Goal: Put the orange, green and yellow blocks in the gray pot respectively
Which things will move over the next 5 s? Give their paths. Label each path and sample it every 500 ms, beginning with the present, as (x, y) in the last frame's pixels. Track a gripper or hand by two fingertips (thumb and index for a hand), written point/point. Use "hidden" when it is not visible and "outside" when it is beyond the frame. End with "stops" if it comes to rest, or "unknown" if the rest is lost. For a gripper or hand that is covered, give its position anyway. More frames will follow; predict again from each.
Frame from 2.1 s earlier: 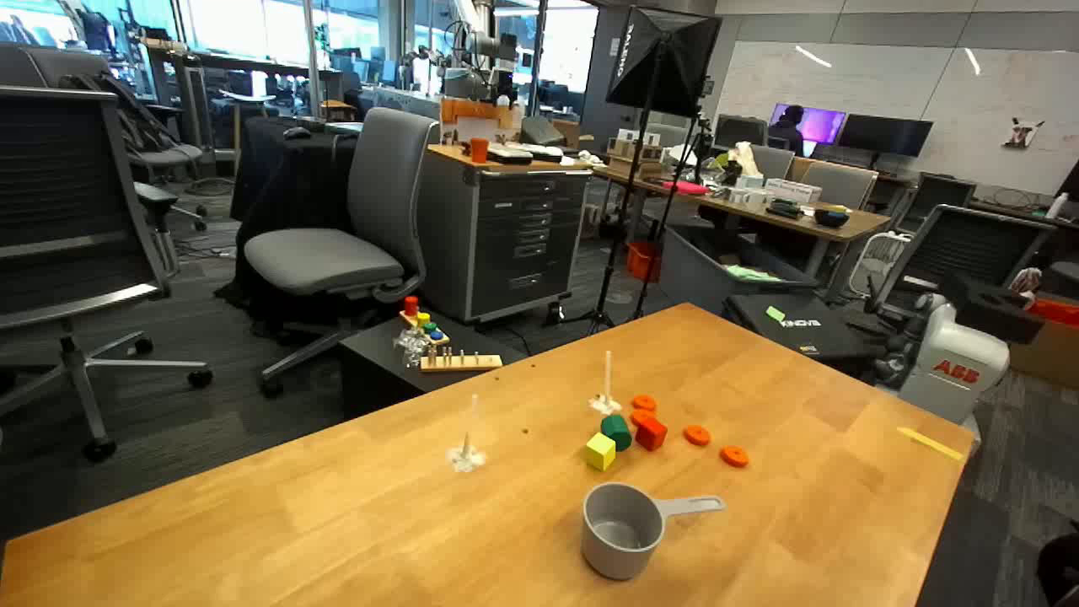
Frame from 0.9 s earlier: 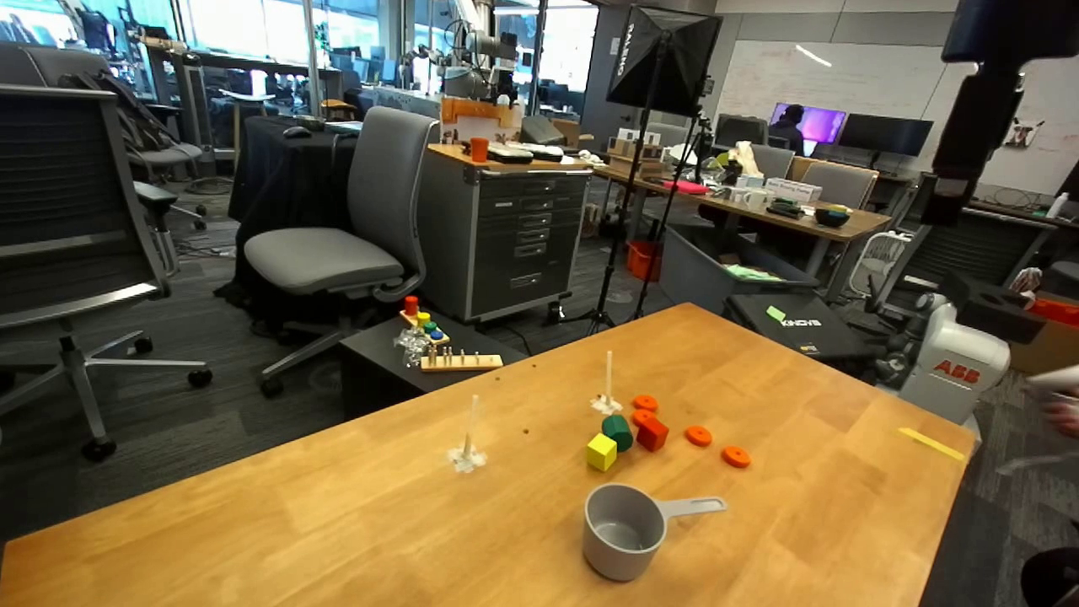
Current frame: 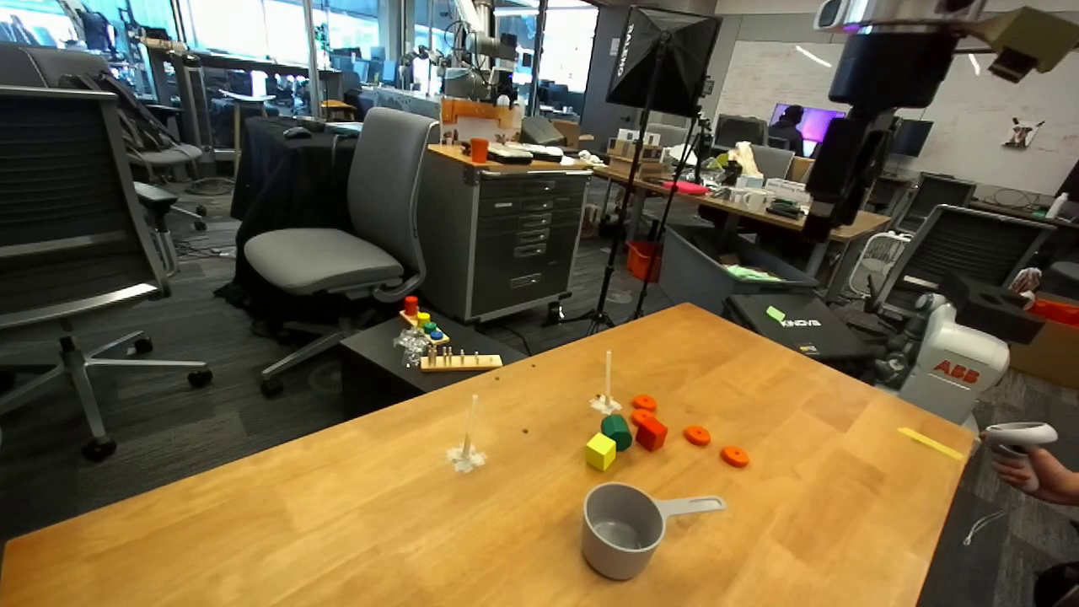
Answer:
orange block: (651, 433) (651, 433) (651, 433) (651, 433) (651, 433) (651, 433) (652, 433) (654, 432) (642, 407) (628, 381) (620, 410)
human hand: (1022, 445)/(991, 454) (1038, 434)/(1012, 439) (1055, 422)/(1032, 424) (1063, 422)/(1039, 421) (1056, 444)/(1021, 440) (1049, 466)/(1003, 459) (1053, 473)/(1008, 468) (1062, 477)/(1019, 472) outside outside outside
gripper: (837, 223)/(811, 240) (763, 272)/(730, 290) (762, 287)/(728, 306) (743, 362)/(709, 386) (716, 386)/(681, 411) (693, 402)/(658, 428) (684, 408)/(648, 434) (679, 419)/(655, 437) (675, 420)/(662, 429) (645, 382)/(630, 388) (619, 365)/(602, 367)

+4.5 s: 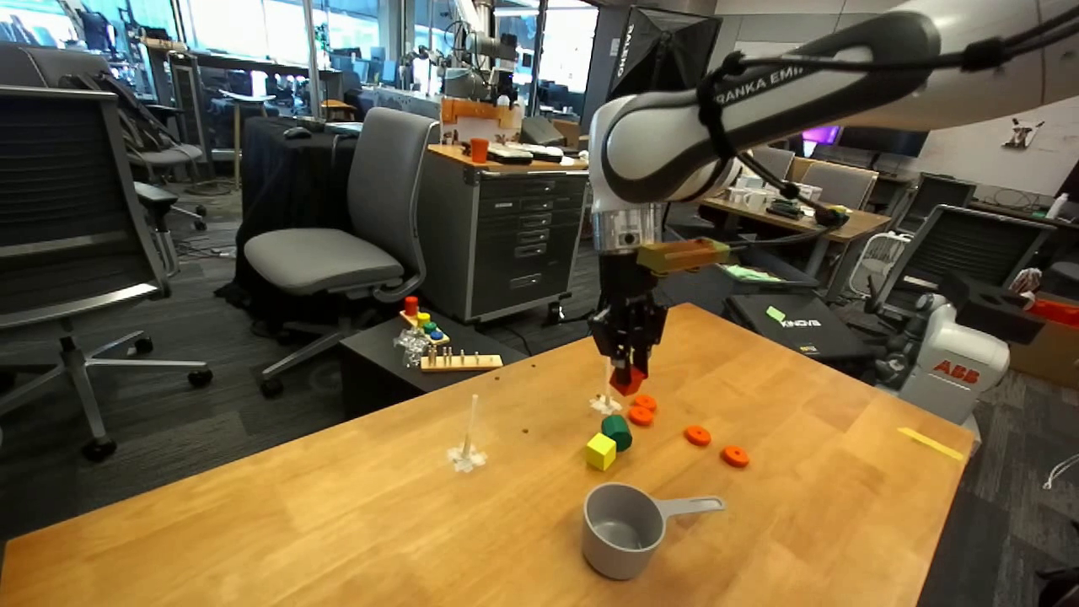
orange block: (627, 379) (619, 412) (614, 446) (624, 504) (624, 538) stops
human hand: outside outside outside outside outside (1075, 410)/(1042, 409) (1076, 410)/(1045, 405) outside (1077, 432)/(1062, 437) (1077, 432)/(1064, 435) outside
gripper: (642, 378)/(627, 384) (618, 368)/(601, 371) (634, 447)/(617, 451) (656, 468)/(625, 477) (687, 416)/(645, 435) (715, 372)/(684, 403) (663, 372)/(627, 398) (653, 375)/(616, 400) (643, 398)/(607, 424) (642, 404)/(604, 429) (629, 407)/(582, 418)

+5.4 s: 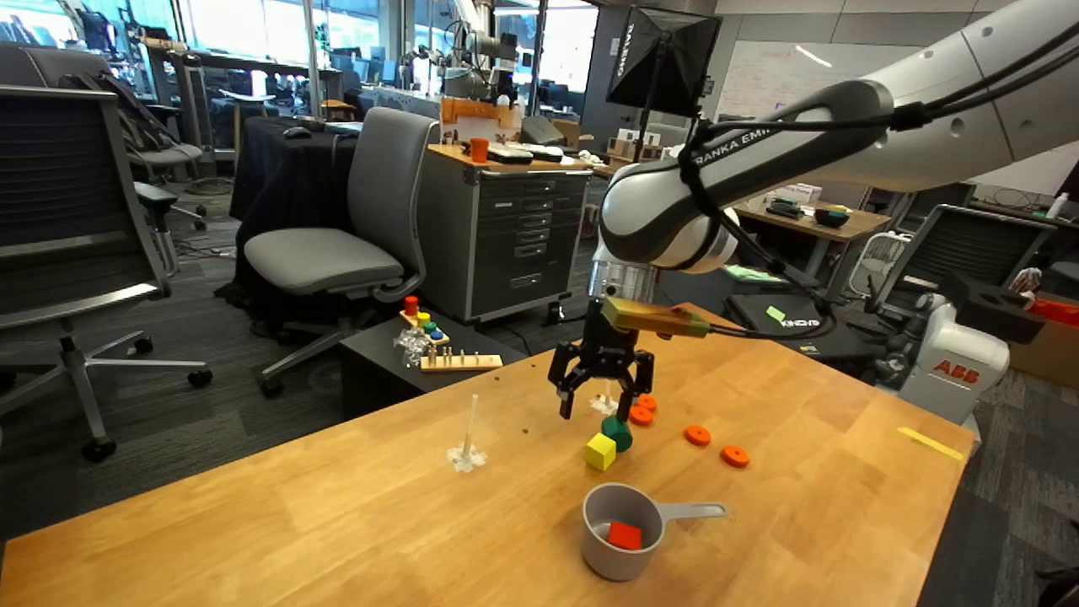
green block: (615, 433) (617, 436) (619, 438) (620, 440) (620, 440) (624, 439) (617, 430) (582, 408) (560, 407) (551, 426) (595, 484)
gripper: (622, 420)/(569, 419) (639, 432)/(581, 426) (660, 437)/(599, 431) (669, 430)/(610, 426) (672, 437)/(614, 434) (665, 441)/(615, 440) (646, 440)/(621, 439) (614, 424)/(589, 423) (561, 384)/(532, 382) (565, 431)/(534, 430) (609, 486)/(577, 489)

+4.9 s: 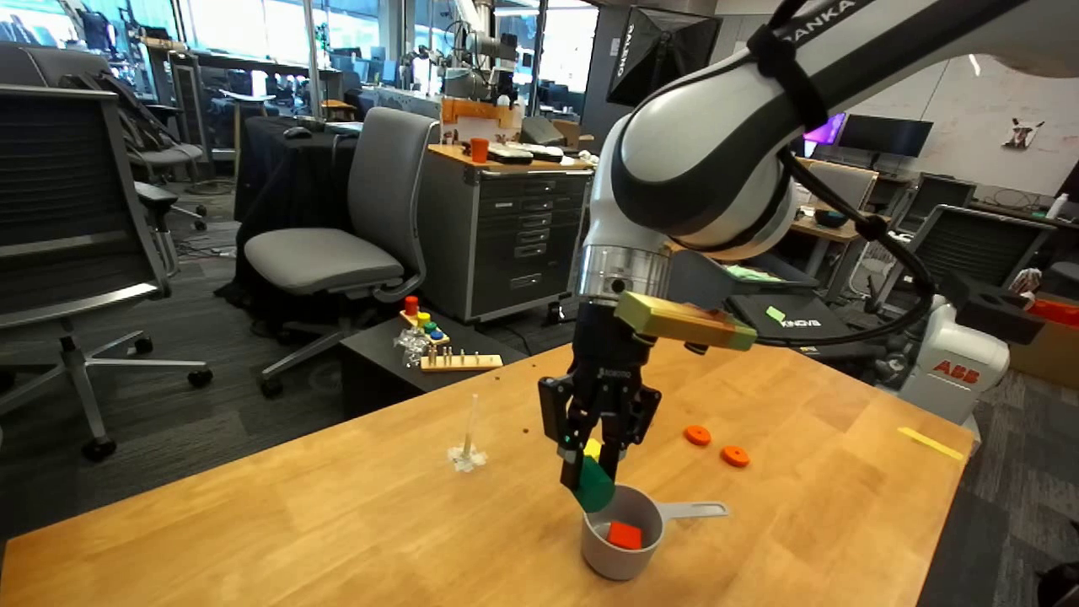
green block: (590, 484) (623, 484) (614, 506) stops
yellow block: (590, 457) (590, 457) (590, 457) (590, 457) (590, 457) (590, 457) (590, 457) (589, 458) (580, 444) (558, 412) (533, 401)
human hand: outside outside outside outside (1077, 401)/(1067, 405) (1077, 423)/(1060, 425) (1076, 445)/(1053, 445) (1076, 454)/(1055, 454) outside outside outside
gripper: (604, 484)/(573, 487) (635, 486)/(604, 489) (664, 471)/(612, 475) (695, 451)/(641, 468) (693, 398)/(652, 425) (656, 395)/(615, 421) (629, 417)/(587, 443) (605, 440)/(566, 464) (587, 451)/(569, 460) (564, 402)/(544, 408) (533, 387)/(510, 390)

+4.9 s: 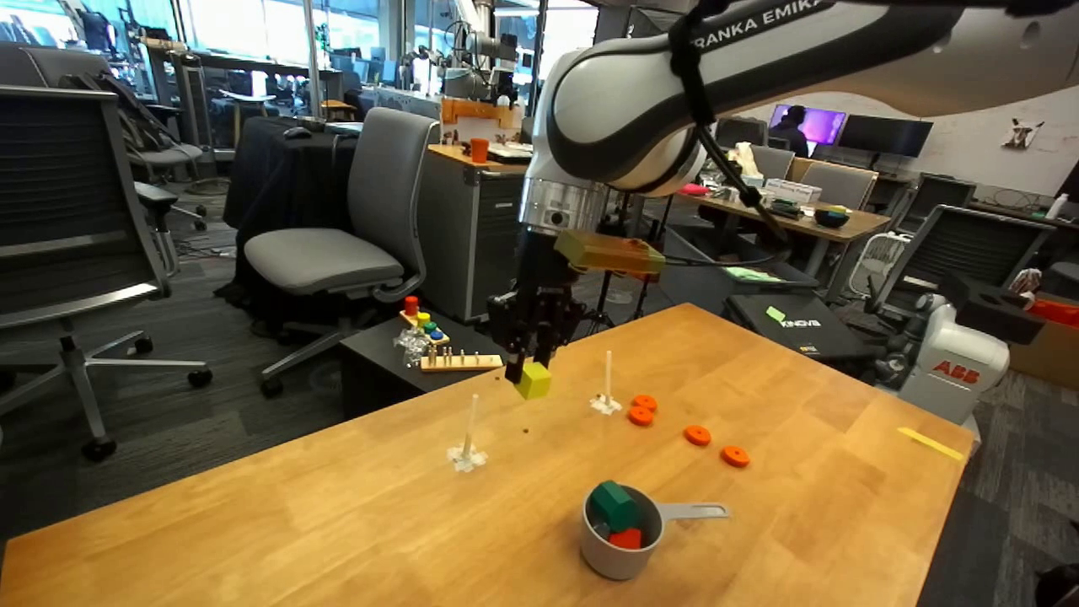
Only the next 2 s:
yellow block: (533, 381) (536, 455) (565, 502) (594, 502) (619, 502)
gripper: (538, 377)/(516, 381) (541, 453)/(517, 458) (568, 497)/(543, 504) (595, 503)/(570, 511) (624, 496)/(600, 503)

